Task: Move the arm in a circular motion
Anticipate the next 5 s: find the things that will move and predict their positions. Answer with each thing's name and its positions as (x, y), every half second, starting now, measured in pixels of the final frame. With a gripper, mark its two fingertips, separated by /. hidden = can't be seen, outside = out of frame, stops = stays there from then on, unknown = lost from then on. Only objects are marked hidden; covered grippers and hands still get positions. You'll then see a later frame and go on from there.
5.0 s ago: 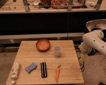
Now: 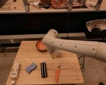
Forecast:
robot's right gripper: (53, 59)/(48, 48) (51, 56)/(46, 46) (49, 53)/(45, 44) (50, 51)/(46, 42) (52, 50)/(48, 41) (57, 51)/(54, 42) (58, 54)/(55, 43) (59, 55)/(56, 45) (59, 58)/(57, 47) (58, 60)/(55, 49) (55, 58)/(52, 47)

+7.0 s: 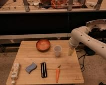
robot's right gripper: (68, 55)/(67, 45) (72, 59)/(70, 48) (63, 66)/(62, 54) (51, 69)/(49, 56) (44, 63)/(42, 52) (47, 53)/(44, 43) (57, 49)/(53, 40) (68, 53)/(65, 43) (74, 64)/(73, 52) (68, 68)/(66, 56) (55, 69)/(52, 57)

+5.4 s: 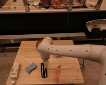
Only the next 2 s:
robot's right gripper: (46, 67)/(42, 56) (42, 57)/(38, 47) (49, 53)/(45, 44) (59, 53)/(56, 43) (70, 55)/(68, 45)

